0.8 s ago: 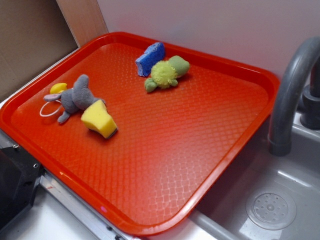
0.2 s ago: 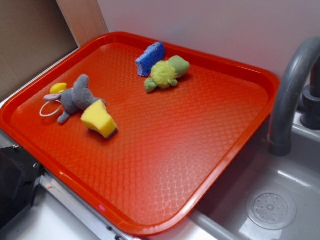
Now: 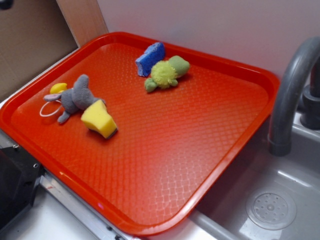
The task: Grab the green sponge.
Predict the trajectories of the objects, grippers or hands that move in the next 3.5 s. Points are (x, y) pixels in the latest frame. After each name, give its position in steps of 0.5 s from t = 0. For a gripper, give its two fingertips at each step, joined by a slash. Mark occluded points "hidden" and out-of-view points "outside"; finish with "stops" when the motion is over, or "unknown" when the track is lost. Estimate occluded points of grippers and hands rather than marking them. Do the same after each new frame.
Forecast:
yellow sponge with green scouring pad: (99, 120) (99, 120) (99, 120) (102, 119) (104, 119) (105, 119) (90, 97) (85, 59)
robot's right gripper: outside/(7, 7) (26, 50)/(71, 31) (76, 104)/(114, 82) (94, 128)/(133, 115) (100, 132)/(136, 122) (105, 133)/(126, 126) (100, 117)/(117, 114) (80, 64)/(91, 66)

